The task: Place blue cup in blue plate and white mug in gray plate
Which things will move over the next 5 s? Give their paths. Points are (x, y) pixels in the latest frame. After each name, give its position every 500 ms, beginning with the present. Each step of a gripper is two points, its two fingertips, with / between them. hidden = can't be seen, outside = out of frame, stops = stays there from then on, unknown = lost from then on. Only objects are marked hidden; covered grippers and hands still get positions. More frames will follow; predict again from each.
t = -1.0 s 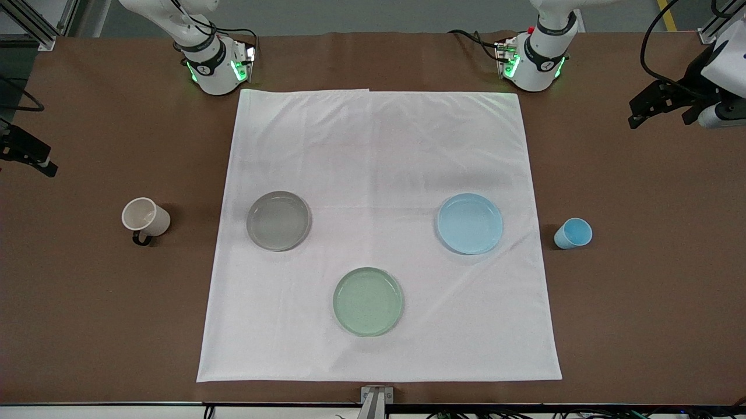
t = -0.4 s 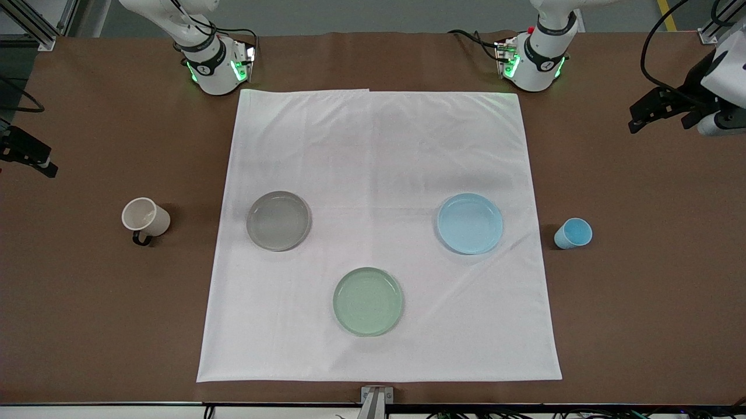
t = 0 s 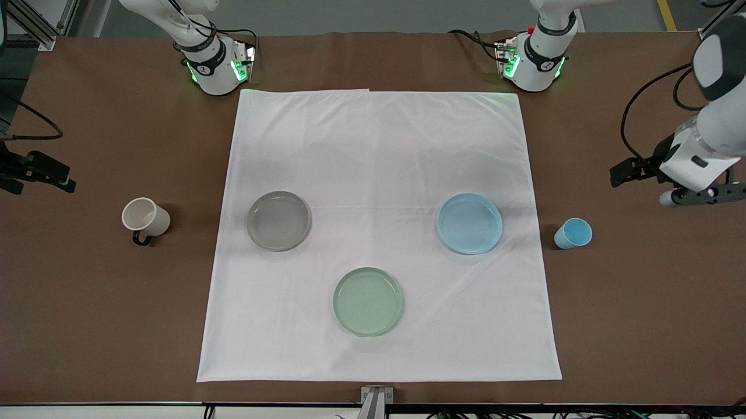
blue cup: (572, 233) (572, 233) (572, 233) (566, 234) (528, 229) (501, 226) (487, 226) (477, 226) stops
white mug with black handle: (145, 219) (145, 219) (145, 219) (145, 219) (145, 219) (145, 218) (145, 216) (162, 212) (222, 205) (261, 206) (273, 214)
robot's left gripper: (614, 183)/(656, 179) (599, 219)/(632, 215) (577, 235)/(600, 232) (577, 235)/(580, 235) (545, 233)/(547, 233) (486, 219)/(489, 218) (482, 233)/(502, 230) (549, 238)/(586, 226) (632, 197)/(678, 189) (634, 154)/(685, 149) (627, 139)/(675, 135)
robot's right gripper: (23, 190)/(72, 188) (49, 216)/(90, 218) (92, 242)/(126, 242) (111, 244)/(143, 244) (125, 241)/(146, 241) (132, 240)/(143, 240) (134, 241)/(141, 241) (150, 234)/(156, 233) (229, 224)/(236, 223) (257, 233)/(264, 233) (268, 240)/(274, 240)

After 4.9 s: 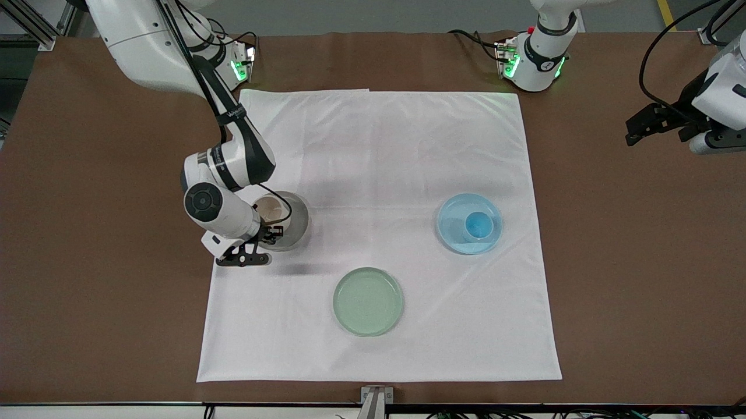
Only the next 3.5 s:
robot's left gripper: (629, 141)/(678, 138) (617, 126)/(666, 125) (621, 127)/(670, 125) (621, 129)/(670, 127) (621, 129)/(670, 127) (620, 129)/(670, 127) (622, 134)/(671, 132) (622, 135)/(672, 133)
robot's right gripper: (266, 240)/(273, 239) (270, 240)/(277, 240) (225, 222)/(254, 222) (105, 173)/(144, 174) (76, 178)/(117, 176) (74, 181)/(118, 178) (33, 179)/(83, 177) (28, 180)/(78, 178)

